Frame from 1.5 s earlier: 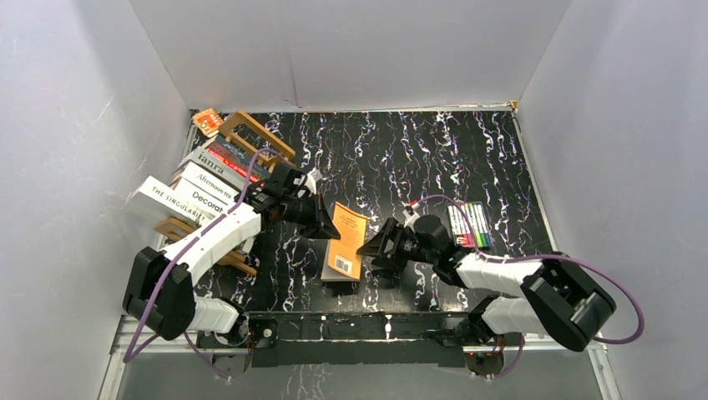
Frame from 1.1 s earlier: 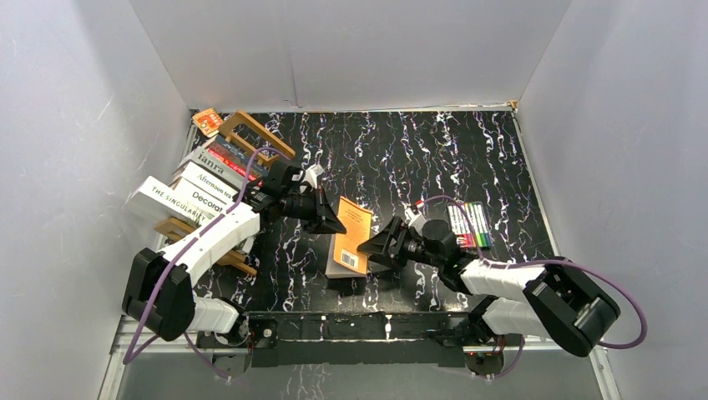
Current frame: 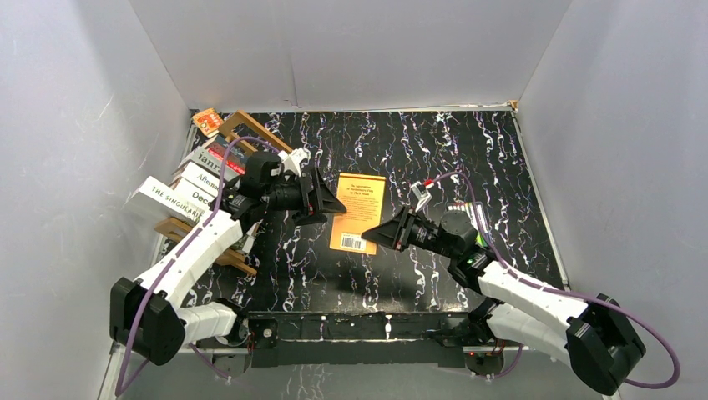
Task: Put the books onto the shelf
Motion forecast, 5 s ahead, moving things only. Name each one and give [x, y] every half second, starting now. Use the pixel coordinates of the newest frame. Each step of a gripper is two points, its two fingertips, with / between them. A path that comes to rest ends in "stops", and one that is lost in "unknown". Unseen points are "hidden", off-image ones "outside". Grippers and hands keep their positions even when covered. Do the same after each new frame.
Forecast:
orange paperback book: [357, 213] [351, 206] [344, 199] [344, 193] [335, 172] [312, 147] [282, 134] [255, 130] [248, 146] [248, 154] [248, 158]
robot's left gripper: [327, 219]/[346, 210] [342, 206]/[348, 203] [341, 201]/[343, 200] [338, 192]/[340, 191] [303, 173]/[323, 168] [217, 139]/[249, 132] [212, 138]/[246, 128] [217, 139]/[250, 128] [221, 142]/[254, 131] [223, 146]/[256, 135] [223, 149]/[256, 138]
robot's right gripper: [362, 233]/[364, 233] [357, 226]/[357, 225] [360, 223]/[361, 221] [355, 215]/[356, 215] [350, 199]/[353, 197] [331, 164]/[334, 160] [302, 147]/[305, 142] [271, 140]/[273, 135] [267, 162]/[269, 158] [262, 170]/[263, 166] [261, 171]/[263, 166]

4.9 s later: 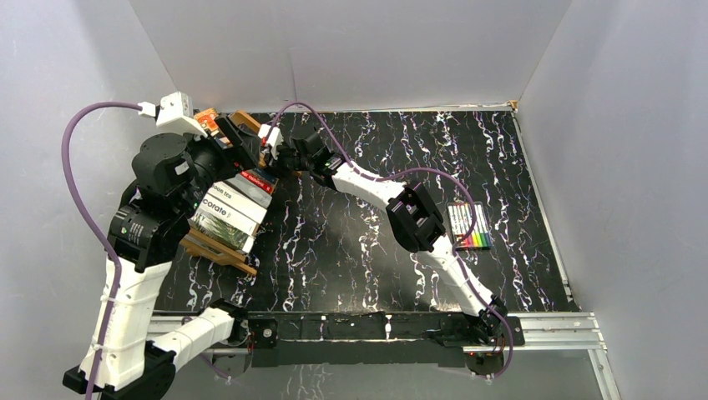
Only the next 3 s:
robot's left gripper: [223, 148]/[256, 137] [221, 150]/[254, 139] [220, 150]/[254, 139] [221, 165]/[255, 156] [212, 181]/[249, 172] [165, 178]/[204, 168] unknown
robot's right gripper: [261, 171]/[263, 166] [260, 172]/[262, 165] [264, 173]/[267, 165] [300, 180]/[306, 171] [377, 201]/[409, 190] [463, 168]/[506, 172] unknown

